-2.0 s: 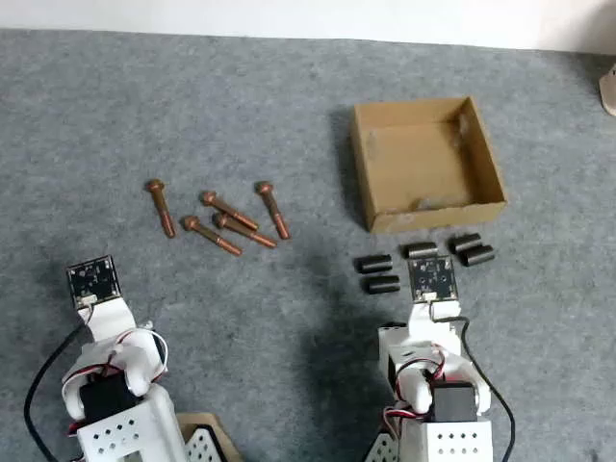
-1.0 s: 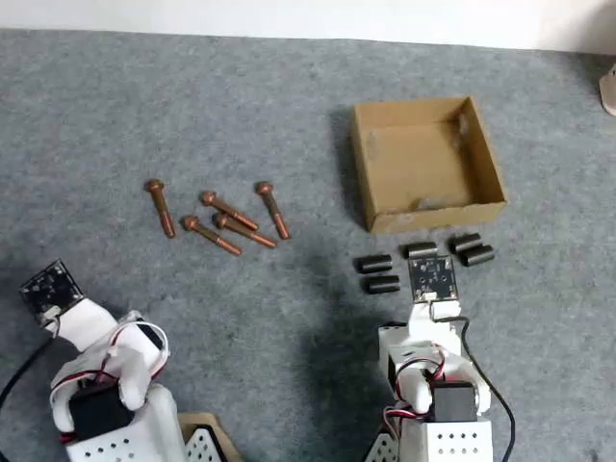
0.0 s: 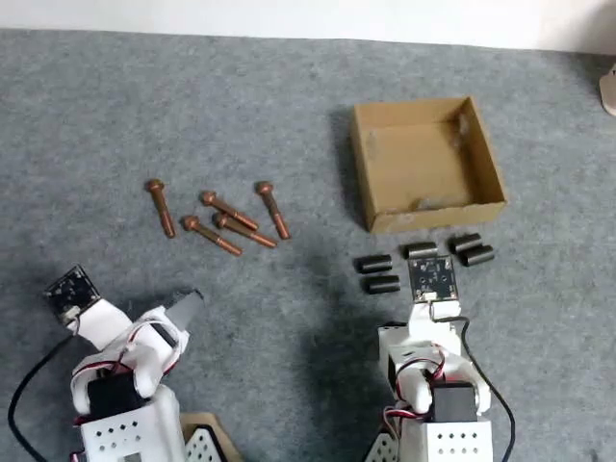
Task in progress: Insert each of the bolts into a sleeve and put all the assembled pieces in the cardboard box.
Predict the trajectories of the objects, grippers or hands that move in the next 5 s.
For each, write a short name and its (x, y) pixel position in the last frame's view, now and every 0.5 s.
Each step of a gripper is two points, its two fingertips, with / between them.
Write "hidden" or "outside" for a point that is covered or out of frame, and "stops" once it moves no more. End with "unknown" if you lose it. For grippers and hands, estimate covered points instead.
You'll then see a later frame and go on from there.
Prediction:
left gripper: (142, 318)/(199, 292) (125, 291)/(160, 274) (125, 293)/(148, 282) (137, 314)/(154, 306) (153, 323)/(168, 319) (153, 304)/(169, 306) (139, 288)/(158, 290) (129, 271)/(157, 269) (127, 220)/(169, 215) (133, 202)/(172, 194) (141, 199)/(172, 193)

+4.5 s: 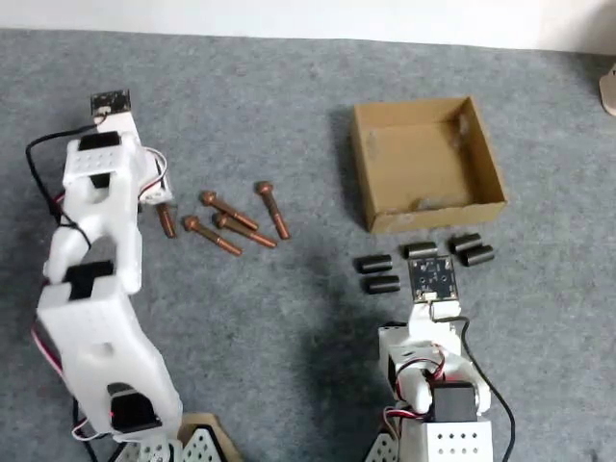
left gripper: (133, 202)/(172, 194) (141, 199)/(172, 193) (149, 197)/(171, 192) (156, 194)/(170, 192) stops
right gripper: (408, 327)/(419, 327) (409, 321)/(419, 317) (411, 315)/(420, 307) (413, 310)/(421, 298) (416, 332)/(423, 311) (408, 310)/(406, 275) (397, 300)/(391, 268) (389, 297)/(383, 267) (384, 296)/(382, 269) (379, 293)/(386, 273) (372, 297)/(384, 281)

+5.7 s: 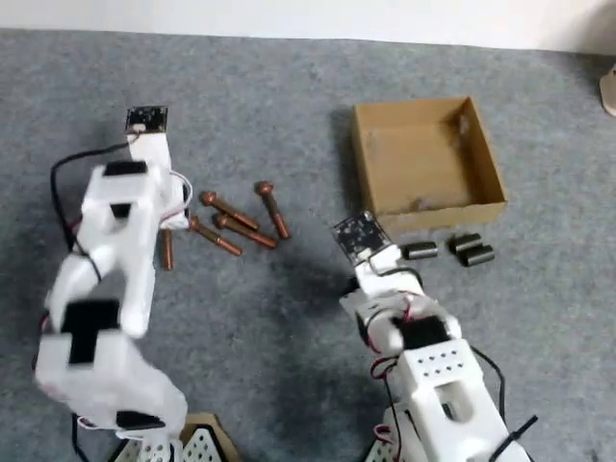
copper bolt: (166, 238) hidden hidden (261, 188) (274, 199) (280, 204) (281, 206) (281, 209) (289, 225) (320, 227) (346, 222)
black sleeve: hidden (323, 290) (316, 263) (308, 231) (309, 234) (309, 239) (301, 244) (298, 245) (298, 245) (324, 242) (347, 236)
left gripper: (158, 222)/(171, 222) (202, 206)/(215, 208) (226, 188)/(242, 188) (243, 171)/(262, 167) (257, 182)/(276, 176) (265, 186)/(283, 181) (266, 187)/(284, 182) (267, 190)/(284, 184) (277, 211)/(296, 207) (269, 215)/(316, 222) (234, 221)/(303, 221)
right gripper: (349, 293)/(368, 282) (319, 289)/(337, 279) (304, 260)/(324, 249) (295, 226)/(315, 216) (295, 229)/(316, 218) (295, 234)/(316, 223) (289, 240)/(307, 228) (287, 242)/(305, 229) (288, 242)/(307, 229) (313, 234)/(334, 221) (335, 224)/(357, 214)

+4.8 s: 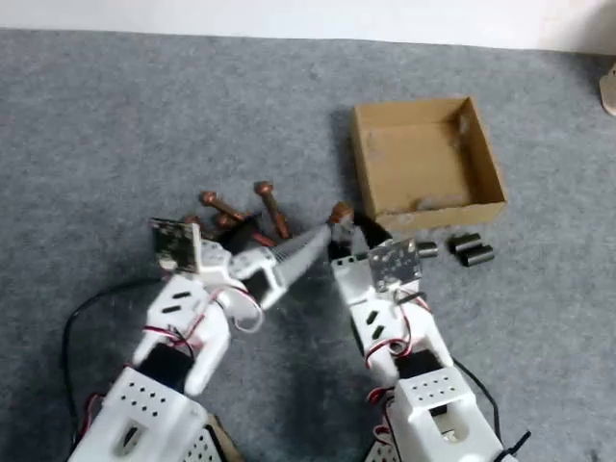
copper bolt: (342, 225) (353, 218) (382, 166) (382, 173) (381, 180) (380, 187) (373, 192) hidden hidden hidden (371, 193)
black sleeve: (343, 240) (354, 231) hidden hidden hidden hidden hidden hidden hidden hidden hidden
left gripper: (260, 215)/(329, 228) (195, 231)/(263, 210) (192, 236)/(260, 213) stops
right gripper: (331, 228)/(353, 216) (340, 218)/(364, 212) (371, 168)/(392, 164) (372, 180)/(393, 175) (372, 192)/(394, 186) (370, 198)/(399, 191) (371, 190)/(404, 182) (368, 204)/(401, 206) (365, 224)/(395, 238) (361, 244)/(389, 270) (366, 250)/(382, 273)

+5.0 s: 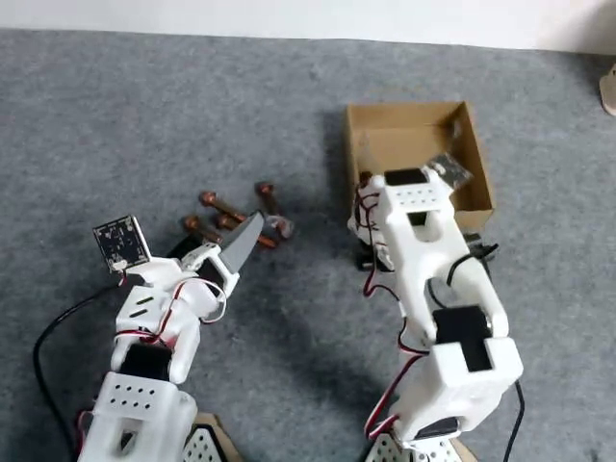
copper bolt: (211, 235) (211, 235) (211, 235) (211, 235) (211, 235) (210, 238) (201, 244) (192, 250) (203, 227) (227, 203) (269, 187)
black sleeve: (374, 261) (373, 262) (385, 277) (387, 288) (387, 286) (387, 286) (376, 285) (366, 284) (352, 270) (338, 250) (326, 230)
left gripper: (192, 236)/(260, 212) (192, 236)/(260, 212) (195, 233)/(257, 206) (176, 238)/(214, 212) (186, 236)/(216, 208) (189, 237)/(207, 218) (183, 239)/(197, 225) (177, 242)/(188, 233) (190, 214)/(203, 208) (214, 186)/(229, 182) (254, 169)/(271, 163)
right gripper: (366, 250)/(382, 273) (369, 252)/(378, 271) (380, 268)/(390, 287) (382, 278)/(392, 297) (382, 276)/(392, 295) (382, 276)/(392, 295) (369, 278)/(384, 292) (355, 280)/(376, 288) (341, 264)/(362, 263) (326, 244)/(347, 236) (312, 224)/(333, 213)

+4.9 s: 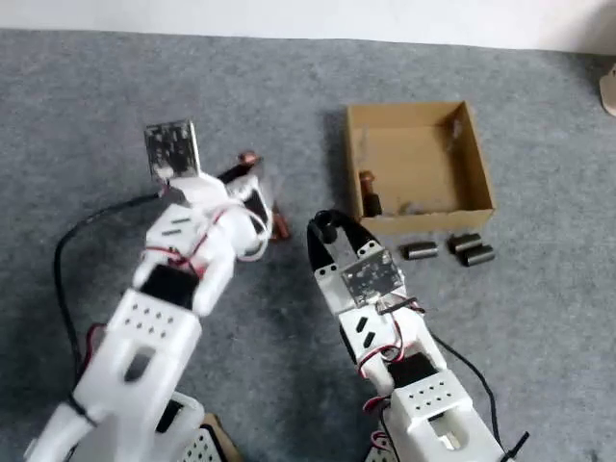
copper bolt: (262, 183) (296, 206) (303, 204) (294, 198) (292, 205) (304, 222) (323, 232) (351, 230) (382, 177) (386, 159) hidden
black sleeve: (326, 228) (326, 238) (321, 241) (316, 242) (310, 242) (313, 242) (327, 242) (352, 242) (382, 187) hidden hidden
left gripper: (246, 165)/(263, 160) (284, 185)/(302, 178) (288, 184)/(306, 177) (279, 179)/(299, 173) (277, 187)/(296, 181) (289, 206)/(309, 205) (269, 220)/(295, 216) (200, 224)/(236, 204) (186, 229)/(225, 206) (187, 232)/(227, 211) (188, 233)/(228, 212)
right gripper: (312, 222)/(333, 212) (313, 232)/(333, 220) (307, 236)/(327, 224) (302, 238)/(322, 225) (297, 238)/(318, 225) (301, 236)/(321, 224) (314, 232)/(335, 223) (339, 229)/(362, 225) (367, 174)/(392, 171) (372, 158)/(396, 155) (380, 164)/(413, 160)

